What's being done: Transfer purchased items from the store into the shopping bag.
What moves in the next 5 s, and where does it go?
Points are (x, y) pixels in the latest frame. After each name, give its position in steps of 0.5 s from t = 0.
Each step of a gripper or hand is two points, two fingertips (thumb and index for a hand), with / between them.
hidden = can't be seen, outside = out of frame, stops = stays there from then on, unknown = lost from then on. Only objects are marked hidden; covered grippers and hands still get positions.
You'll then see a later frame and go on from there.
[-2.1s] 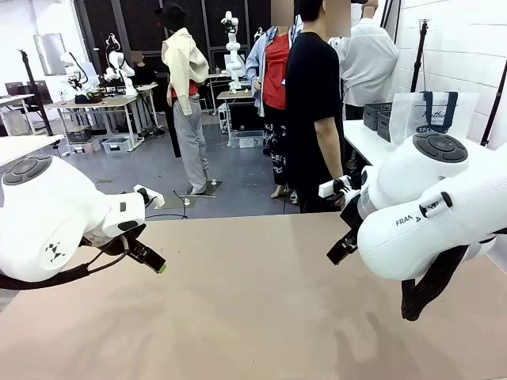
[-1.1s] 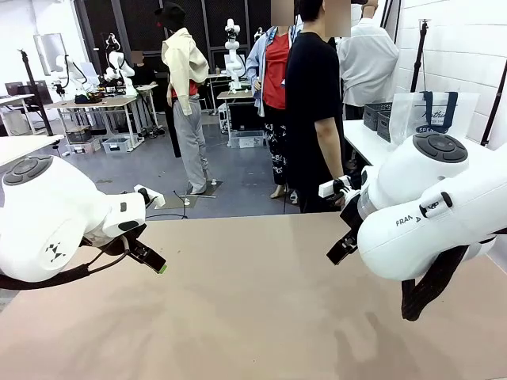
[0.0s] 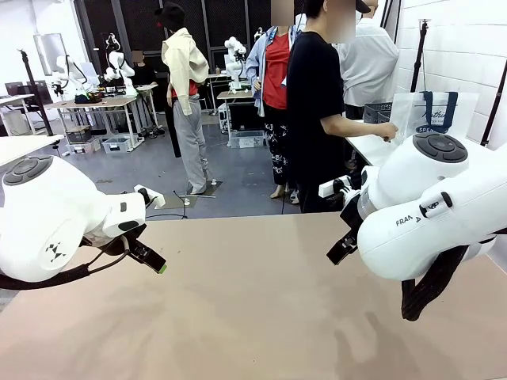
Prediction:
translucent shopping bag with navy handles: (433, 127) (436, 126) (432, 125) (425, 123) (398, 121) (365, 118) (316, 143) (272, 191) (257, 224) (253, 237) (253, 237)
hand on the left: (397, 127)/(394, 135) (404, 123)/(403, 130) (399, 120)/(398, 126) (389, 112)/(388, 118) (358, 112)/(358, 118) (320, 116)/(321, 123) (289, 127)/(290, 138) (258, 150)/(257, 162) (241, 173)/(239, 184) (235, 188)/(233, 199) (232, 194)/(229, 205)
hand on the right: outside outside outside (365, 131)/(365, 139) outside outside outside (295, 193)/(301, 215) (284, 215)/(292, 242) (284, 219)/(291, 244) (289, 208)/(297, 232)

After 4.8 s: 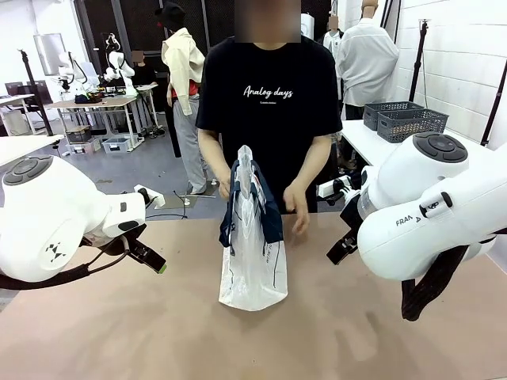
dark gray plastic basket: (412, 126) (412, 126) hidden (412, 126) (412, 126) (412, 126) (412, 126) (412, 126) (411, 124) (403, 121) (399, 120)
hand on the left: (232, 188)/(231, 199) (231, 205)/(228, 213) outside outside outside (326, 206)/(318, 211) (348, 182)/(338, 191) (367, 154)/(365, 166) (393, 130)/(389, 143) (394, 123)/(394, 136) (391, 122)/(392, 135)
hand on the right: (289, 208)/(297, 232) outside (340, 204)/(345, 211) (326, 196)/(330, 204) outside (353, 128)/(353, 139) (377, 115)/(376, 128) (388, 115)/(387, 126) (386, 113)/(389, 123) outside (366, 110)/(372, 120)
robot's left gripper: (162, 270)/(137, 255) (174, 271)/(150, 256) (178, 229)/(155, 223) (202, 171)/(175, 172) (209, 169)/(183, 170) (227, 173)/(194, 184) (236, 174)/(203, 185) (243, 176)/(210, 187) (245, 183)/(212, 195) (244, 192)/(211, 204) (236, 197)/(215, 204)
robot's right gripper: (358, 243)/(332, 262) (345, 247)/(319, 266) (342, 210)/(316, 224) (319, 158)/(287, 169) (311, 153)/(280, 162) (301, 161)/(266, 162) (290, 160)/(255, 162) (281, 167)/(247, 164) (283, 176)/(248, 173) (282, 182)/(248, 180) (269, 185)/(250, 184)

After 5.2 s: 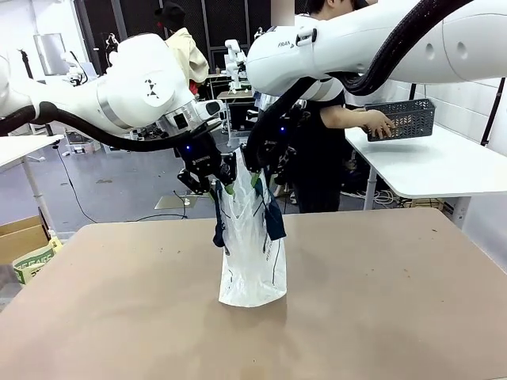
translucent shopping bag with navy handles: (250, 234) (249, 229) (248, 224) (246, 218) (245, 214) (246, 218) stops
dark gray plastic basket: (399, 120) (392, 136) (385, 152) (376, 182) (376, 213) (384, 236) (390, 252) (391, 256) stops
brown spiral notebook: hidden hidden (383, 161) (375, 183) (369, 212) (376, 232) (381, 247) (383, 250) (383, 250) (362, 216) (325, 167)
hand on the left: (390, 122)/(391, 135) (370, 133)/(370, 147) (350, 144)/(348, 160) (334, 165)/(331, 180) (328, 187)/(326, 204) (330, 200)/(328, 221) (333, 209)/(328, 232) (337, 208)/(331, 228) (345, 200)/(341, 211) (343, 192)/(342, 203) (315, 153)/(318, 164)
hand on the right: (366, 110)/(372, 120) (360, 118)/(368, 129) (353, 126)/(363, 138) (355, 144)/(364, 157) (354, 166)/(364, 180) (354, 182)/(364, 198) (354, 193)/(365, 210) (361, 209)/(381, 224) (375, 245)/(415, 255) (369, 188)/(378, 193) (370, 195)/(380, 200)
robot's left gripper: (233, 199)/(218, 203) (218, 200)/(218, 200) (194, 213)/(194, 213) (185, 210)/(185, 210) (177, 198)/(177, 198) (190, 205)/(190, 205) (202, 206)/(201, 205) stops
robot's right gripper: (266, 187)/(254, 186) (274, 188)/(273, 188) (305, 187)/(305, 187) (310, 187)/(309, 187) (317, 186)/(316, 187) (302, 188)/(302, 188) (294, 192)/(294, 192) stops

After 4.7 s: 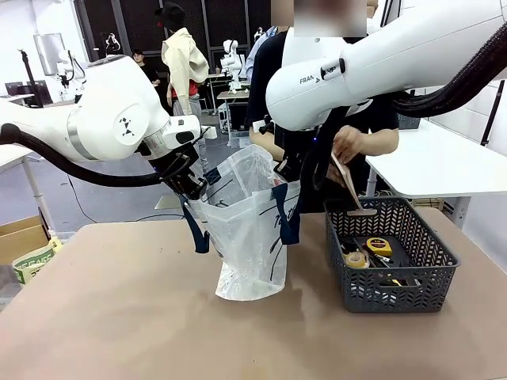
brown spiral notebook: (342, 179) (313, 158) (309, 157) (295, 154) (237, 73) (230, 71) (241, 128) (248, 183) (247, 227) (247, 234) (246, 240)
black bundled cable: (400, 262) (400, 262) (400, 264) (385, 255) (374, 256) (370, 252) (378, 225) (383, 203) (371, 180) (311, 133) (252, 85)
black screwdriver: (375, 260) (375, 260) (375, 260) (375, 260) hidden (385, 257) (396, 241) (401, 225) (383, 201) (307, 138) (231, 74)
hand on the left: (341, 173)/(344, 185) (298, 140)/(301, 150) (285, 137)/(287, 147) (279, 133)/(280, 143) (221, 49)/(224, 63) (229, 52)/(217, 50) (244, 104)/(233, 119) (249, 156)/(240, 179) (238, 187)/(231, 201) (229, 123)/(223, 130) (220, 59)/(215, 59)
hand on the right: (336, 150)/(338, 160) (392, 224)/(408, 227) (390, 262)/(420, 267) (394, 260)/(416, 265) (371, 265)/(383, 271) (372, 250)/(380, 265) (378, 217)/(390, 239) (384, 193)/(394, 216) (376, 173)/(379, 191) (318, 128)/(312, 141) (260, 83)/(245, 92)
robot's left gripper: (201, 208)/(201, 208) (201, 208)/(201, 208) (201, 208)/(201, 208) (201, 209)/(200, 209) (194, 212)/(194, 212) (191, 211)/(191, 211) (192, 211)/(192, 211) (192, 211)/(192, 211) (196, 207)/(195, 207) stops

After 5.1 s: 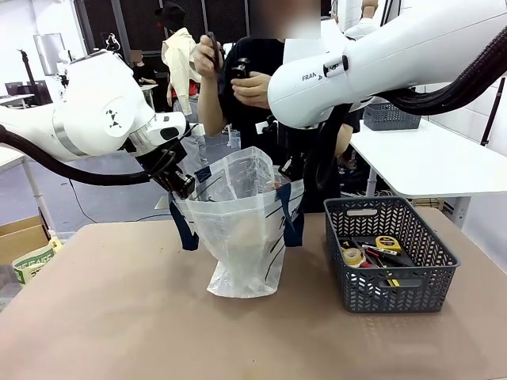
black screwdriver: (215, 62) (221, 96) (227, 131) hidden hidden hidden hidden hidden hidden hidden hidden
red-handled tool: (368, 259) (368, 259) (368, 259) (368, 259) (368, 259) (368, 259) hidden (387, 260) hidden hidden hidden
yellow utility knife: (389, 276) (389, 276) (389, 276) (389, 276) (389, 276) (387, 276) (384, 272) (388, 260) (382, 256) (373, 256) (369, 256)
hand on the left: (218, 46)/(214, 45) (224, 71)/(219, 78) (230, 97)/(224, 111) (239, 133)/(229, 150) (301, 159)/(299, 172) (355, 227)/(353, 241) (362, 250)/(354, 264) (366, 245)/(362, 259) (342, 209)/(338, 221) (310, 165)/(307, 175) (284, 138)/(281, 148)
hand on the right: (248, 74)/(232, 82) (249, 91)/(236, 103) (250, 108)/(240, 124) outside (372, 241)/(400, 248) (366, 259)/(401, 264) (363, 266)/(387, 269) (379, 264)/(397, 264) (364, 215)/(374, 218) (342, 154)/(341, 162) (310, 138)/(307, 150)

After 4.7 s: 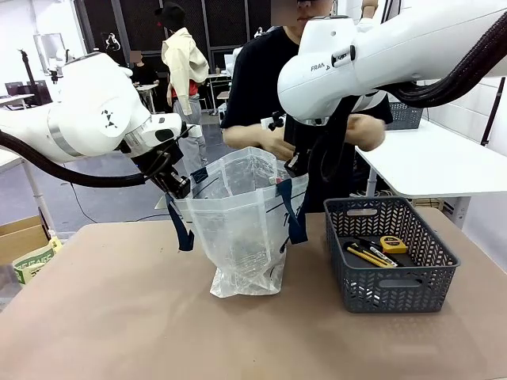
yellow tape measure: (393, 245) (393, 245) (393, 245) (393, 245) (393, 245) (393, 245) (393, 245) hidden hidden (393, 244) (393, 223)
hand on the left: (298, 147)/(294, 157) (275, 132)/(272, 141) (252, 117)/(250, 126) (232, 104)/(232, 114) (238, 146)/(234, 158) (252, 139)/(240, 152) (314, 169)/(307, 180) (360, 226)/(359, 239) (371, 250)/(368, 266) (375, 254)/(370, 267) (381, 252)/(375, 264)
hand on the right: (333, 130)/(328, 140) (295, 143)/(293, 157) (257, 157)/(258, 174) (227, 159)/(229, 177) (252, 135)/(251, 147) (315, 151)/(316, 165) (372, 212)/(382, 224) (387, 254)/(408, 258) (385, 253)/(408, 254) (382, 241)/(403, 243) (379, 225)/(404, 229)

